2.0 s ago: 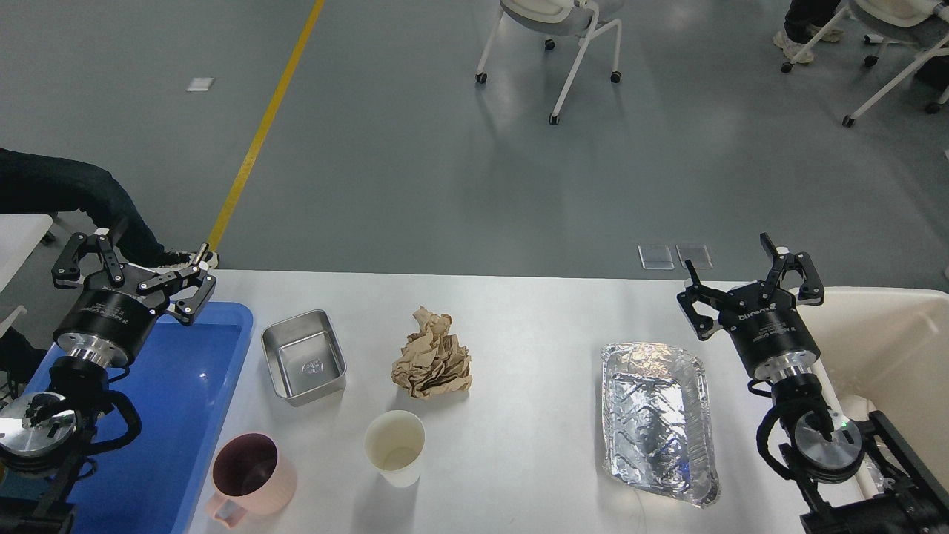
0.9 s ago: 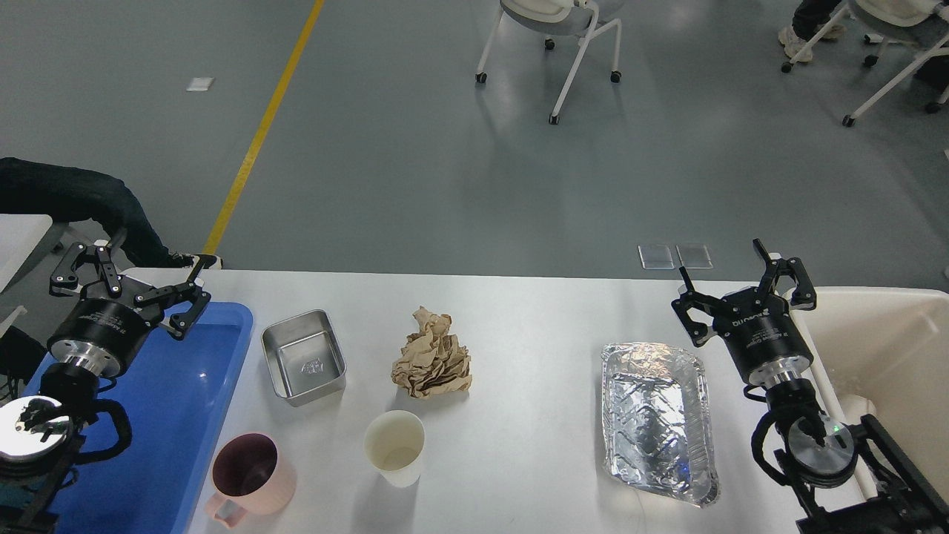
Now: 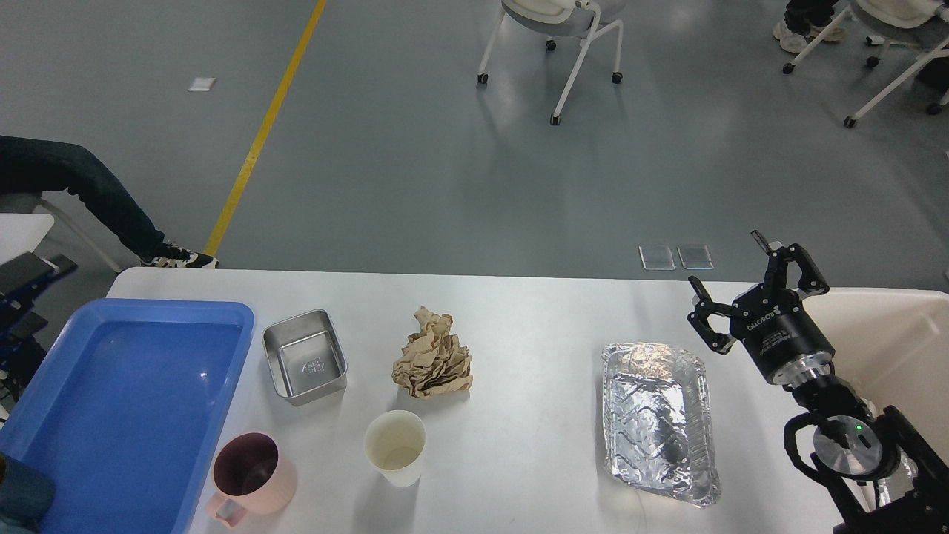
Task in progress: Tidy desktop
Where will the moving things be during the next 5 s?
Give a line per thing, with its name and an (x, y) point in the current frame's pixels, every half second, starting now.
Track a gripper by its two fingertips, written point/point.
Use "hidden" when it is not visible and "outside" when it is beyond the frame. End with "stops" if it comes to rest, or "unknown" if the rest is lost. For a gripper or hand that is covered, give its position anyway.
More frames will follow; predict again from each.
pink mug: (254, 478) (254, 478) (254, 478) (254, 478) (254, 478) (231, 445) (203, 404) (164, 346) (129, 403) (94, 463) (80, 497)
robot's left gripper: (89, 277)/(55, 325) (124, 359)/(70, 391) (160, 411)/(107, 440) (211, 437)/(155, 444) (242, 445)/(203, 445) (257, 474)/(257, 474) (247, 444)/(247, 444) (150, 328)/(150, 328) (83, 365)/(83, 365) (49, 457)/(48, 457) (83, 490)/(26, 501)
robot's right gripper: (750, 227)/(694, 268) (761, 227)/(704, 269) (767, 228)/(711, 271) (772, 235)/(715, 278) (782, 233)/(724, 274) (795, 229)/(735, 270) stops

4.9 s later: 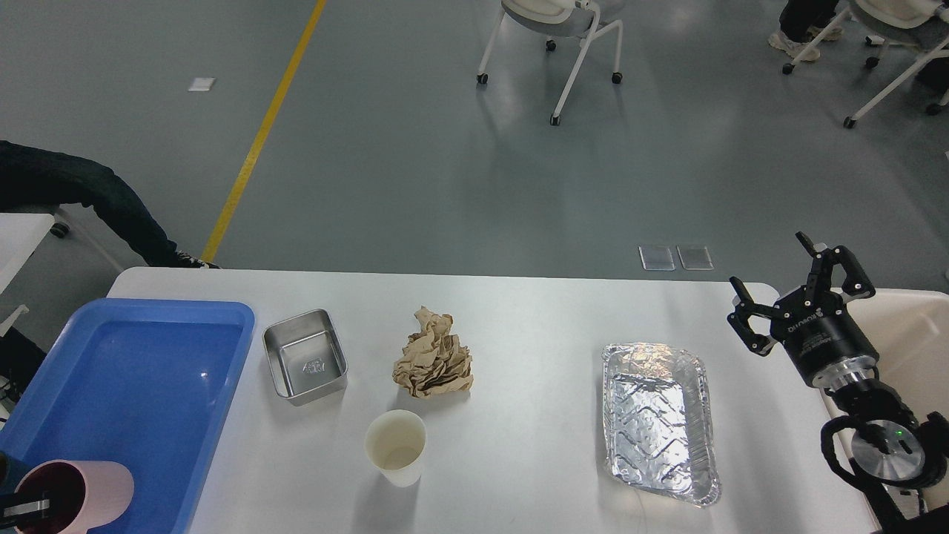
pink mug: (76, 498) (102, 491) stops
small steel container: (304, 356) (304, 356) (304, 356) (304, 356) (304, 356) (304, 356) (304, 356) (304, 356) (315, 347) (295, 332) (211, 306)
robot's left gripper: (75, 492)/(28, 501) (101, 475)/(33, 489) (134, 372)/(72, 372) (112, 318)/(45, 312) (137, 297)/(82, 312) (207, 321)/(162, 349) (271, 341)/(229, 367) (294, 358)/(268, 377) (306, 374)/(306, 374) (257, 342)/(257, 342) (118, 266)/(118, 266)
robot's right gripper: (795, 229)/(735, 269) (795, 228)/(735, 269) (794, 228)/(734, 269) (796, 230)/(736, 271) (793, 230)/(733, 271) (793, 233)/(734, 274) (796, 235)/(736, 276) (803, 237)/(743, 278) (814, 238)/(753, 279) (811, 236)/(750, 277) (805, 234)/(744, 274)

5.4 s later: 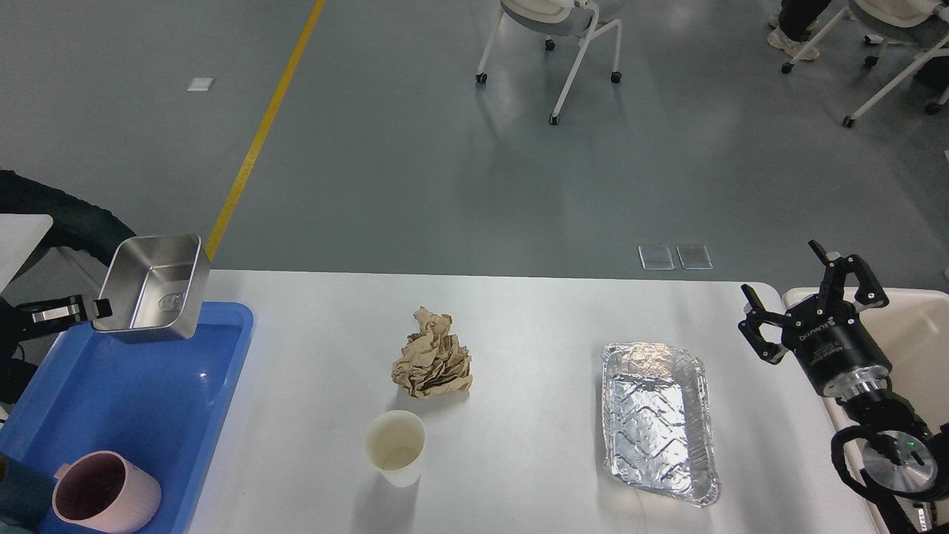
small steel container: (153, 288) (136, 344) (147, 368) stops
robot's left gripper: (106, 301)/(106, 301) (82, 377)/(82, 377) (115, 360)/(63, 393) (97, 204)/(111, 262) (86, 172)/(154, 210) (122, 192)/(190, 222) (149, 220)/(213, 247) (152, 227)/(215, 254) (152, 226)/(214, 254) (166, 231)/(226, 260) (170, 231)/(228, 261)
robot's right gripper: (808, 236)/(747, 277) (808, 238)/(747, 278) (806, 239)/(745, 279) (790, 239)/(733, 281) (757, 222)/(735, 276) (770, 275)/(806, 307) (845, 301)/(902, 309) (852, 308)/(916, 301) (797, 346)/(850, 349) (767, 397)/(809, 427) (769, 459)/(810, 503)

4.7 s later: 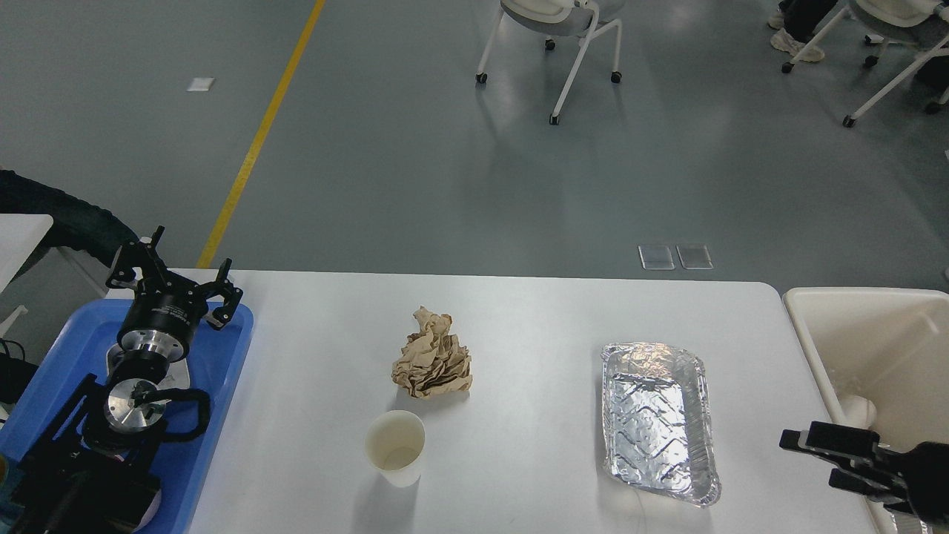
aluminium foil tray: (658, 421) (658, 421) (658, 421) (658, 421) (658, 421) (658, 421) (658, 421) (634, 414) (658, 360) (654, 352) (578, 391)
robot's right gripper: (776, 439)/(821, 475) (751, 468)/(789, 515) (707, 472)/(736, 526) (692, 473)/outside (674, 448)/(683, 512) (651, 450)/(659, 512) (661, 471)/(662, 484) (648, 484)/(648, 484) (676, 434)/(676, 434) (705, 407)/(705, 407) (643, 419)/(643, 419)

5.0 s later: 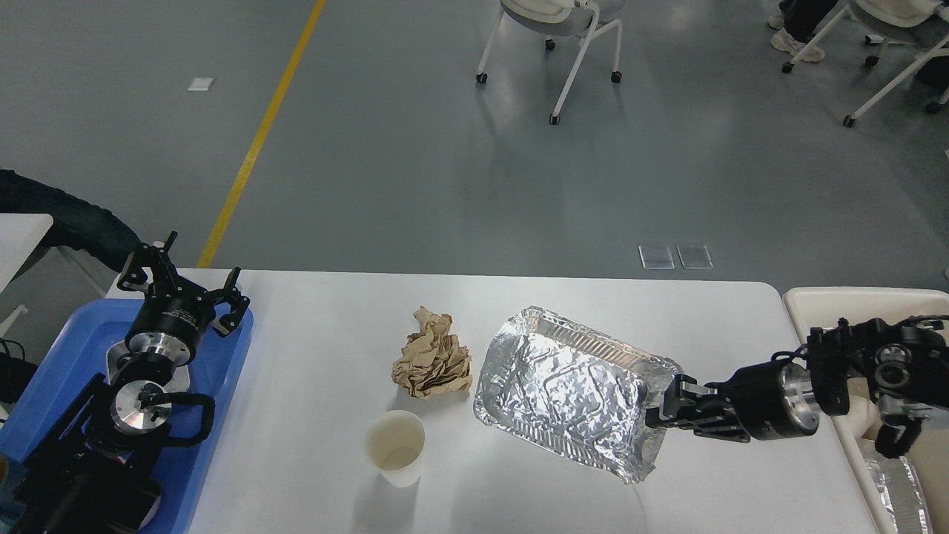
aluminium foil tray: (575, 393) (487, 351) (481, 343) (502, 332) (496, 312) (478, 317) stops
robot's left gripper: (179, 236)/(235, 268) (177, 234)/(233, 266) (177, 234)/(233, 266) (177, 233)/(233, 265) (179, 233)/(235, 266) (181, 238)/(236, 271) (234, 227)/(247, 278) (210, 236)/(182, 275) (88, 281)/(29, 299) (121, 300)/(65, 315) (302, 348)/(255, 333)
robot's right gripper: (640, 417)/(640, 417) (556, 371)/(556, 371) (535, 351)/(535, 351) (568, 360)/(568, 360) (555, 358)/(555, 358) (540, 365)/(540, 365) stops

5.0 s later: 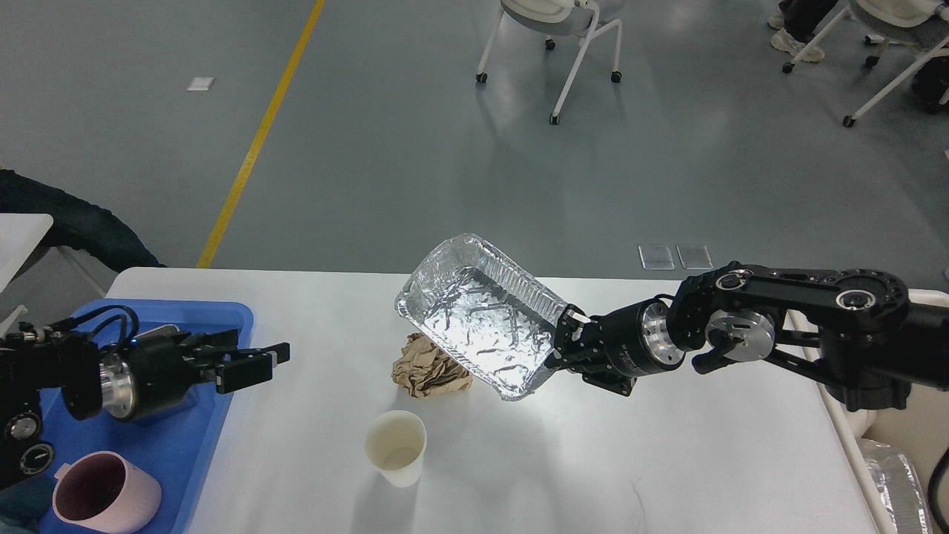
aluminium foil tray: (483, 314) (488, 317) (486, 315) (485, 312) (480, 315) (472, 324) (460, 329) (454, 330) stops
white paper cup: (396, 446) (396, 446) (396, 446) (382, 454) (325, 408) (321, 304) (401, 271) (454, 302) (478, 333) (478, 358) (485, 353)
robot's left gripper: (302, 348)/(255, 333) (373, 405)/(332, 380) (382, 426)/(352, 408) (380, 441)/(380, 441) (319, 392)/(319, 392) (268, 293)/(268, 293) (420, 235)/(420, 235) (451, 292)/(451, 292) (488, 332)/(456, 296) (495, 335)/(459, 295) (499, 325)/(463, 285)
robot's right gripper: (545, 362)/(545, 362) (548, 365)/(548, 365) (547, 363)/(547, 363) (546, 360)/(546, 360) (541, 363)/(541, 363) (533, 373)/(533, 373) (518, 375)/(518, 375) stops

